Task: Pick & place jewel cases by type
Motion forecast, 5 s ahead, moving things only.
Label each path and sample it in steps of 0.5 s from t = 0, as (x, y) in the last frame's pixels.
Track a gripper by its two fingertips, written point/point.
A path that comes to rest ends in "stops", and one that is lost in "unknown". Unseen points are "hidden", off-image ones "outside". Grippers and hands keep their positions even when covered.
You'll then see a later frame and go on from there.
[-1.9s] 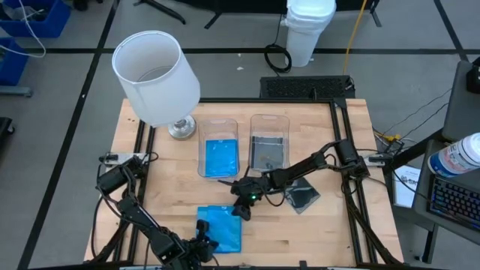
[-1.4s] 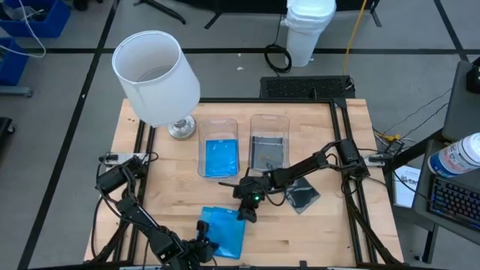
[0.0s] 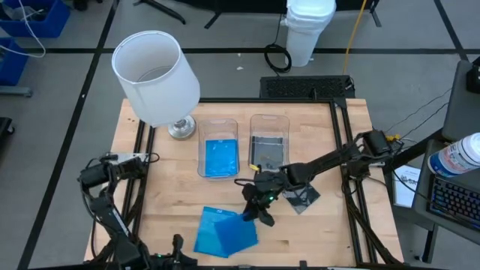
blue plastic sleeve: (236, 234) (249, 235) (239, 191) (231, 170) (222, 149) (216, 140) (216, 147) (216, 153) stops
robot's left gripper: (198, 263)/(198, 266) (215, 250)/(215, 251) (221, 239)/(221, 240) (215, 242)/(215, 244) stops
robot's right gripper: (242, 222)/(242, 219) (250, 225)/(250, 224) (242, 185)/(241, 183) (229, 128)/(230, 126) (220, 129)/(220, 128) (220, 124)/(221, 123) (214, 135)/(215, 134) (216, 138)/(217, 137) (220, 149)/(223, 143) (222, 140)/(225, 131) (242, 163)/(242, 153)

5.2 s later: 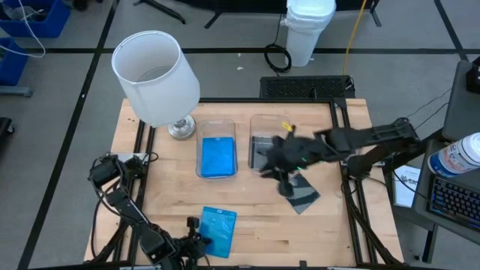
gray plastic sleeve: (299, 193) (299, 193) (299, 193) (299, 193) (299, 193) (299, 193) (299, 193) (299, 193) (299, 193) (298, 201) (299, 214)
robot's left gripper: (213, 239)/(213, 241) (217, 235)/(217, 236) (240, 228)/(239, 229) (244, 229)/(243, 230) (237, 236)/(237, 237) stops
robot's right gripper: (258, 175)/(258, 171) (279, 209)/(279, 208) (276, 206)/(276, 206) (281, 213)/(281, 213) (285, 229)/(285, 229) (296, 179)/(296, 179) (305, 171)/(305, 171) (304, 170)/(304, 170) (305, 173)/(305, 173) (297, 182)/(297, 182) (289, 199)/(289, 199)

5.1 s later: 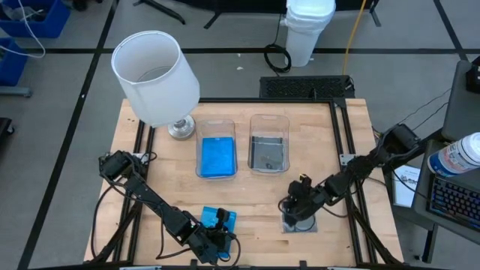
robot's left gripper: (237, 236)/(237, 237) (238, 235)/(237, 237) (242, 227)/(242, 229) (261, 226)/(261, 227) (273, 220)/(271, 222) (270, 223)/(270, 224) (273, 223)/(273, 223) (273, 218)/(273, 218) (271, 213)/(271, 213) (271, 211)/(270, 212) (275, 211)/(274, 213)
robot's right gripper: (288, 200)/(288, 200) (279, 194)/(279, 194) (286, 201)/(286, 201) (304, 199)/(304, 199) (326, 201)/(326, 201) (327, 213)/(327, 213) (324, 217)/(324, 217) (317, 215)/(317, 215) (307, 217)/(307, 217) stops

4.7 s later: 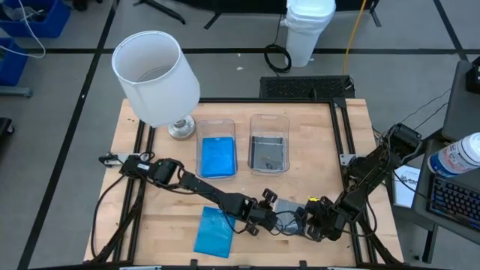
gray plastic sleeve: (291, 218) (290, 219) (289, 220) (290, 224) (291, 228) (289, 229) (286, 227) (275, 225) (259, 238) (253, 250) (261, 239)
robot's left gripper: (273, 211)/(272, 212) (276, 211)/(275, 214) (276, 213)/(275, 215) (276, 216)/(274, 217) (292, 230)/(291, 232) (289, 221)/(287, 223) (286, 221)/(286, 221) (274, 214)/(273, 214) (253, 236)/(253, 236) (247, 251)/(247, 250) (259, 234)/(259, 234)
robot's right gripper: (307, 217)/(307, 217) (306, 217)/(306, 217) (306, 215)/(306, 215) (306, 216)/(306, 216) (302, 214)/(302, 214) (300, 218)/(300, 218) (300, 218)/(300, 218) (295, 221)/(295, 221) (287, 236)/(287, 236) (282, 235)/(278, 230) (283, 237)/(276, 228)

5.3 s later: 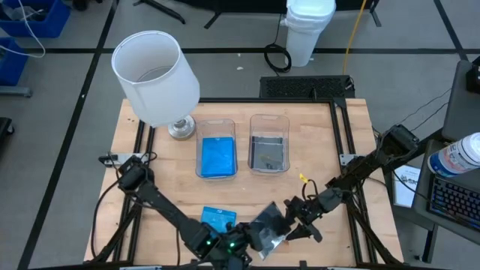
gray plastic sleeve: (267, 230) (268, 232) (266, 226) (263, 220) (262, 208) (264, 173) (265, 138) (269, 144) (267, 152) (270, 155) (271, 158)
robot's left gripper: (266, 222)/(266, 222) (267, 227)/(267, 226) (264, 229)/(261, 227) (254, 236)/(252, 234) (217, 213)/(216, 217) (214, 220)/(214, 222) (212, 220)/(212, 221) (212, 219)/(212, 221) (212, 219)/(212, 221) (212, 220)/(212, 221) (210, 223)/(210, 225)
robot's right gripper: (284, 240)/(278, 231) (282, 236)/(280, 235) (282, 236)/(281, 236) (282, 237)/(282, 236) (264, 210)/(264, 209) (263, 150)/(263, 150) (272, 135)/(272, 135) (273, 152)/(273, 152) (269, 160)/(269, 160) (271, 164)/(273, 165) (273, 168)/(278, 168)

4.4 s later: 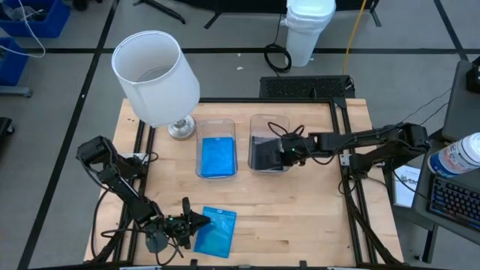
robot's left gripper: (212, 219)/(212, 221) (210, 223)/(210, 224) (211, 222)/(211, 224) (214, 217)/(214, 218) (219, 213)/(219, 215) (223, 213)/(223, 216) (223, 217)/(223, 219) (225, 218)/(224, 220) (221, 225)/(221, 227) (203, 253)/(202, 256) (199, 252)/(198, 254)
robot's right gripper: (270, 163)/(272, 163) (272, 167)/(277, 167) (280, 168)/(285, 168) (290, 157)/(295, 156) (268, 173)/(270, 165) (272, 218)/(271, 210) (264, 213)/(263, 208) (262, 208)/(261, 203) (261, 211)/(261, 207) (250, 221)/(250, 220) (237, 222)/(237, 222)

